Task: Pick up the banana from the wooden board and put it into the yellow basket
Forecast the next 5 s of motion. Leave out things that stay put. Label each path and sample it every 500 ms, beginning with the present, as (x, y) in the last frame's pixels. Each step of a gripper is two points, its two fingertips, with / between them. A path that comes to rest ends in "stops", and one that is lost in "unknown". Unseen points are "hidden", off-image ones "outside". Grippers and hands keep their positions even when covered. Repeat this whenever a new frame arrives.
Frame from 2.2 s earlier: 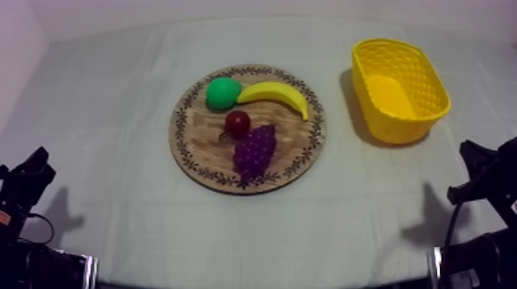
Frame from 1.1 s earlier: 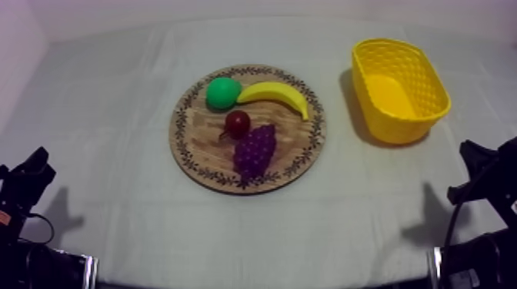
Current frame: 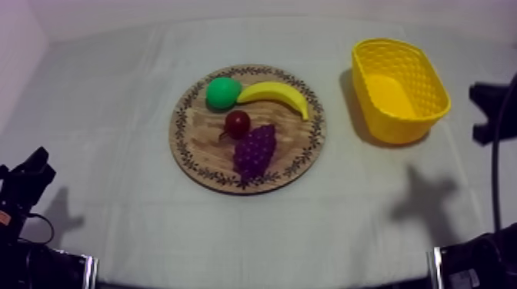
robot's right gripper: (471, 94)/(473, 93) outside (280, 39)/(281, 38) (288, 30)/(289, 26) (288, 56)/(288, 49) (282, 92)/(283, 60) (285, 97)/(287, 47) (280, 101)/(283, 52) (267, 110)/(271, 65) (267, 117)/(272, 75) (266, 118)/(271, 77)

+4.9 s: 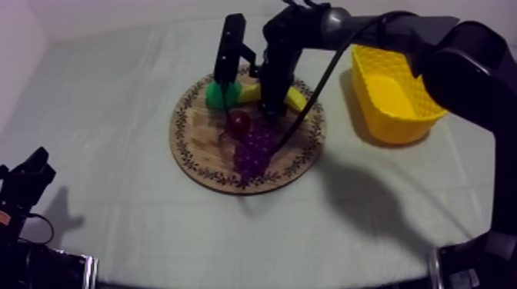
yellow banana: (275, 94) (275, 94) (275, 94) (275, 94) (273, 94) (279, 77) (300, 56) (330, 39) (372, 33) (399, 17) (412, 18)
robot's right gripper: (267, 118)/(272, 76) (262, 119)/(268, 79) (265, 109)/(268, 84) (268, 104)/(270, 86) (266, 103)/(268, 89) (269, 85)/(272, 72) (283, 50)/(287, 36) (313, 43)/(320, 27) (359, 41)/(369, 28) (386, 11)/(400, 7) (402, 23)/(415, 21)

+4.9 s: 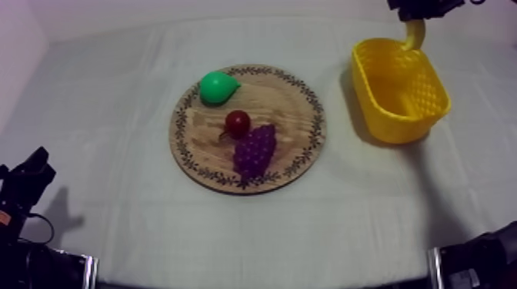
yellow banana: (413, 14) (411, 37) (410, 61) (404, 73) (402, 80) (396, 92) stops
robot's right gripper: (400, 19)/(414, 17) (403, 41)/(417, 39) (398, 62)/(411, 59) (392, 74)/(405, 72) (388, 81)/(402, 77) (384, 81)/(403, 77) (391, 77)/(400, 75) (405, 47)/(408, 46) (431, 57)/(431, 58) (448, 125)/(448, 125) (457, 146)/(457, 146)

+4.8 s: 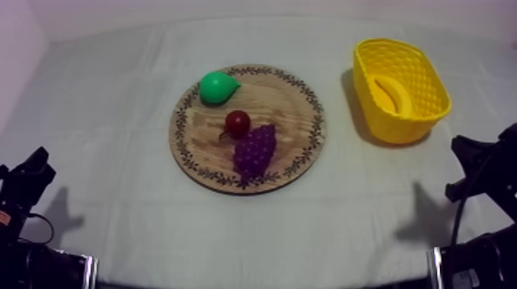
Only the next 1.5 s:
robot's right gripper: (453, 141)/(454, 141) (462, 147)/(462, 147) stops

